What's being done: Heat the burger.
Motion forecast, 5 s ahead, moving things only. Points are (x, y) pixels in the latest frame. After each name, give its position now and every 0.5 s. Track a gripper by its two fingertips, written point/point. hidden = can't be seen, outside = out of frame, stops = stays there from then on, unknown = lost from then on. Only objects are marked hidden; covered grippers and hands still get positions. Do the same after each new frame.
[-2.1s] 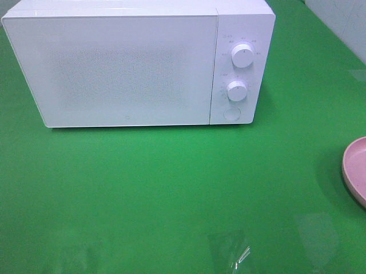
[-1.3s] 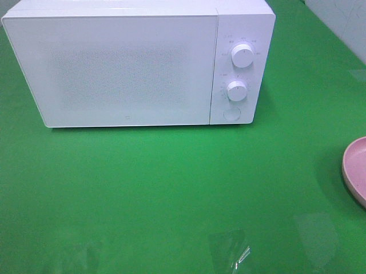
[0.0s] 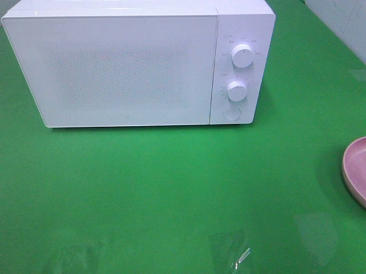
black robot gripper: outside outside outside (274, 81)/(278, 77) (262, 93)/(265, 89) (241, 112)/(245, 109) (266, 99)/(271, 101) (250, 125)/(252, 130) (247, 135)/(248, 140) (244, 128)/(244, 133) (240, 121)/(241, 125)

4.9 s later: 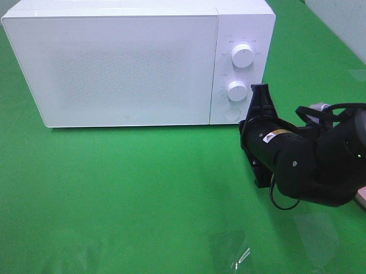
white microwave door: (118, 72) (118, 72) (118, 72) (118, 72) (118, 72) (118, 72) (116, 76) (113, 86) (99, 102) (87, 113) (75, 124)
black robot gripper: (241, 123)/(242, 127) (234, 115)/(235, 119) (232, 112)/(232, 116) (233, 107)/(234, 111) (232, 109)/(232, 113) (230, 111)/(231, 115) (230, 110)/(231, 114) (230, 110)/(231, 114) (229, 111)/(230, 115) (227, 114)/(228, 118) (225, 118)/(227, 122)

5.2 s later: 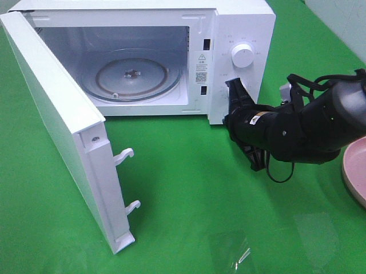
black robot gripper: (225, 119)/(226, 123) (224, 133)/(226, 137) (252, 149)/(264, 150) (289, 166)/(312, 163) (317, 179)/(350, 174) outside outside (354, 178)/(365, 171) (344, 192)/(365, 179) (341, 198)/(365, 183) (340, 201)/(365, 185)

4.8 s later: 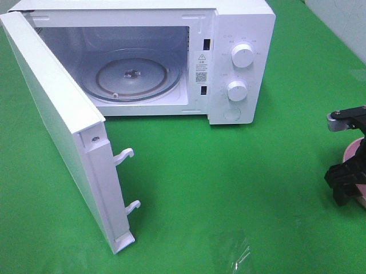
pink plate: (364, 171) (364, 171) (364, 171) (364, 171) (364, 171) (364, 171) hidden hidden hidden (361, 153) (352, 154)
black robot gripper: (340, 202)/(365, 186) (339, 199)/(365, 184) (337, 205)/(365, 188) (343, 203)/(365, 190) (349, 201)/(364, 191) (356, 199)/(364, 193) (360, 195)/(365, 190) (363, 191)/(365, 187) (358, 189)/(361, 184) (354, 186)/(357, 181) (346, 187)/(349, 181)

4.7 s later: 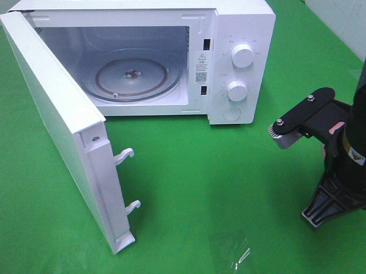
pink plate: (361, 153) (346, 154) (330, 155) (312, 153) (291, 148) (270, 142) (250, 139) (231, 139) (211, 138) (200, 137) (193, 136)
burger: hidden hidden hidden (330, 125) (300, 116) (269, 107) (244, 104) (222, 104) (199, 105) (186, 105) (180, 105)
black robot gripper: (352, 186)/(356, 180) (342, 188)/(345, 182) (332, 191)/(334, 184) (320, 190)/(321, 182) (305, 184)/(306, 175) (290, 177)/(290, 168) (277, 172)/(278, 163) (266, 167)/(267, 159) (255, 163)/(256, 155) (248, 160)/(249, 151) (243, 157)/(244, 149)

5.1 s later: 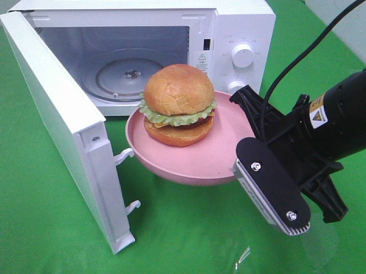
pink plate: (192, 136) (186, 128) (176, 123) (159, 117) (144, 107) (136, 102) (130, 100) (123, 93) (121, 84) (124, 82) (127, 80)
burger: (178, 105) (174, 99) (166, 95) (149, 90) (135, 79) (127, 76) (121, 77) (116, 71) (117, 61) (120, 58) (123, 55)
black robot gripper: (242, 157)/(243, 149) (232, 149)/(233, 141) (217, 144)/(218, 136) (194, 138)/(196, 130) (175, 126)/(176, 119) (162, 121)/(163, 114) (151, 119)/(152, 112) (140, 112)/(141, 106) (133, 102)/(134, 96) (133, 100)/(134, 94) (133, 97)/(134, 91)

